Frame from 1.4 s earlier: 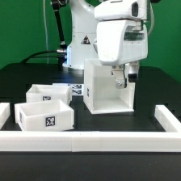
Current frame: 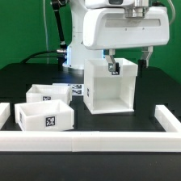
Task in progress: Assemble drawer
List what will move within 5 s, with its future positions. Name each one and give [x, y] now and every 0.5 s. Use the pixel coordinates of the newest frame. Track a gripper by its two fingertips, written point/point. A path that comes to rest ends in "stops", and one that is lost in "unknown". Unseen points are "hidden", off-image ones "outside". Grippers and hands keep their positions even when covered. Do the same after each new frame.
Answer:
white drawer housing: [110, 85] [110, 85] [110, 85] [110, 85] [110, 85] [111, 85] [111, 85] [113, 85] [112, 85] [113, 92] [118, 101]
gripper: [117, 71]/[141, 68] [117, 63]/[146, 61] [117, 61]/[146, 59] [118, 60]/[144, 59] [125, 67]/[150, 66] [122, 70]/[146, 69] [126, 70]/[141, 69] [133, 69]/[134, 69] [133, 69]/[134, 69] [135, 76]/[136, 76] [143, 83]/[145, 83]

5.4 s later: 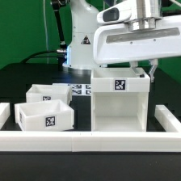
white drawer housing: [120, 102] [125, 100] [130, 99] [133, 98] [135, 100] [142, 102] [145, 103] stops
gripper: [145, 83]/[147, 83] [148, 82]/[150, 82] [149, 81]/[151, 80] [147, 80]/[149, 79] [138, 80]/[139, 80] [146, 82]/[147, 82] [152, 83]/[155, 82] [147, 84]/[160, 81] [135, 69]/[155, 62] [120, 66]/[145, 57] [98, 62]/[133, 55]

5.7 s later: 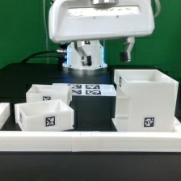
white drawer with knob: [45, 117] [45, 117] [45, 117] [45, 117] [45, 117] [45, 117] [45, 117] [45, 117] [46, 117] [50, 114] [57, 113]
gripper: [89, 65]/[120, 63] [65, 76]/[95, 73] [51, 83]/[76, 80] [49, 95]/[74, 91] [47, 100]/[72, 96] [48, 114]/[72, 109] [48, 119]/[72, 113] [59, 116]/[62, 115] [60, 116]/[61, 116] [62, 109]/[63, 109] [62, 110]/[63, 109]

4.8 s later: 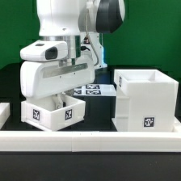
white drawer with knob: [53, 113] [63, 114] [72, 115] [82, 116] [87, 118] [92, 119] [103, 119] [106, 120] [105, 121] [107, 120] [108, 120]
gripper: [62, 109]/[63, 109] [64, 109]/[65, 109] [63, 110]/[63, 109] [71, 113]/[71, 112] [71, 113]/[71, 112] [81, 113]/[81, 112] [90, 115]/[90, 114] [90, 115]/[90, 114] [88, 116]/[87, 115] [92, 116]/[91, 115] [92, 116]/[92, 115]

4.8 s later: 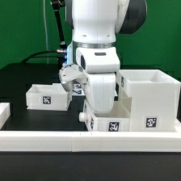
white drawer housing: [147, 104] [149, 104] [150, 105] [149, 106] [149, 106] [149, 106] [149, 106] [150, 106] [151, 106] stops
white drawer with knob: [108, 120] [110, 120] [112, 121] [112, 122] [111, 122] [111, 122] [111, 122] [115, 122] [121, 122] [136, 122] [139, 122]
gripper: [92, 116]/[92, 115] [96, 116]/[96, 115] [100, 116]/[100, 115] [101, 116]/[100, 111] [100, 106]/[100, 95] [71, 103]/[69, 93] [71, 124]/[70, 111] [92, 131]/[89, 117] [94, 131]/[91, 117] [108, 133]/[104, 118] [118, 130]/[114, 115]

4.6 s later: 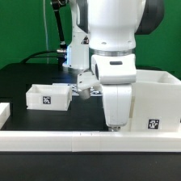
gripper: [112, 132]/[108, 117] [118, 130]/[114, 114] [90, 130]/[87, 116] [71, 106]/[74, 96] [67, 99]/[72, 91] [55, 100]/[68, 93] [55, 100]/[68, 93] [55, 100]/[68, 93] [49, 93]/[72, 89] [47, 92]/[74, 89] [54, 89]/[80, 89]

